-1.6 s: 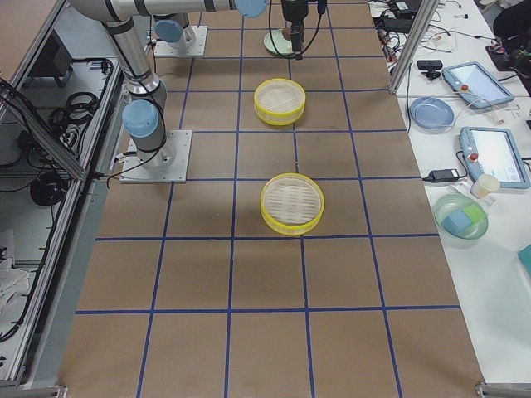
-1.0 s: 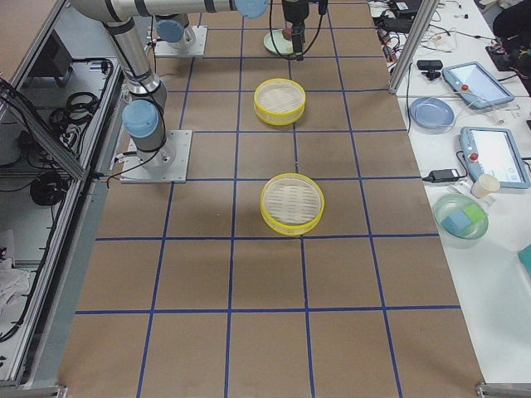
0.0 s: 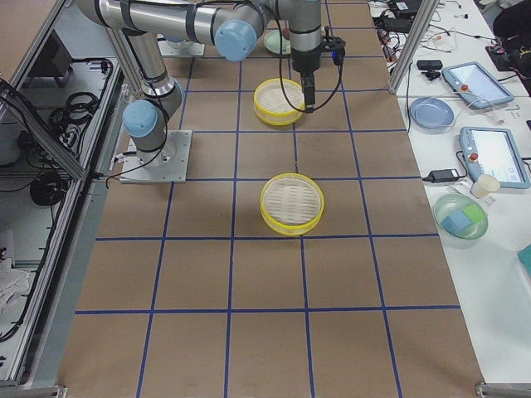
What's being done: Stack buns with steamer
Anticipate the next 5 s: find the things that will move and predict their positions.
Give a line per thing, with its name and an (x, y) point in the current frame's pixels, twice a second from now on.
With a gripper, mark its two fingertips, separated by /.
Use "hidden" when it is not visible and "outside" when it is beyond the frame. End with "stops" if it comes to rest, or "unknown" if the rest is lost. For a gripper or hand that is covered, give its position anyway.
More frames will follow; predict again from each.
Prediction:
yellow steamer tray: (292, 204) (292, 204) (292, 204) (292, 204) (292, 204) (292, 203) (291, 196) (290, 186) (292, 162) (293, 131) (287, 90)
white bun: (290, 46) (290, 46) (291, 46) (296, 43) (290, 56) (284, 70) (281, 86) (280, 100) hidden hidden hidden
robot's left gripper: (291, 27)/(294, 36) (290, 39)/(295, 47) (292, 43)/(296, 49) (296, 45)/(296, 45) (300, 39)/(300, 40) (291, 59)/(292, 60) (279, 87)/(279, 87) (280, 88)/(283, 95) (284, 71)/(289, 82) (296, 38)/(300, 48) (299, 15)/(302, 25)
robot's right gripper: (308, 98)/(310, 116) (300, 164)/(303, 187) (299, 201)/(302, 225) (300, 216)/(303, 237) (300, 223)/(302, 236) (299, 227)/(300, 232) (296, 224)/(297, 226) (296, 207)/(297, 209) (298, 172)/(298, 174) (295, 135)/(295, 136) (289, 103)/(289, 104)

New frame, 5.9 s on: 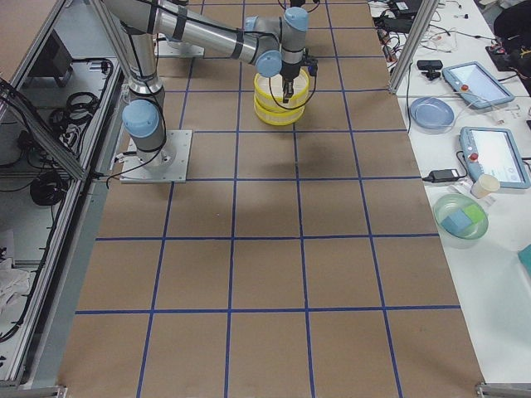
brown bun: hidden hidden hidden hidden hidden hidden (290, 60) (289, 73) (290, 87) (291, 94) (289, 95)
robot's left gripper: (290, 25)/(294, 34) (288, 31)/(291, 40) (290, 37)/(291, 40) (298, 30)/(298, 31) (302, 24)/(302, 25) (302, 34)/(302, 35) (293, 52)/(294, 53) (289, 71)/(290, 72) (284, 71)/(289, 79) (290, 48)/(296, 58) (296, 2)/(300, 12)
robot's right gripper: (284, 102)/(284, 103) (285, 105)/(285, 106) (285, 105)/(285, 106) (288, 96)/(290, 106) (302, 62)/(305, 76) (299, 31)/(301, 47) (292, 31)/(293, 47) (291, 35)/(290, 51) stops

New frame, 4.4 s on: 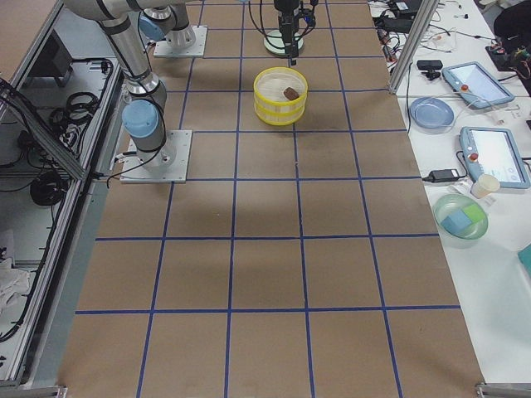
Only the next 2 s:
robot's left gripper: (288, 56)/(294, 66) (296, 13)/(300, 23) outside outside outside

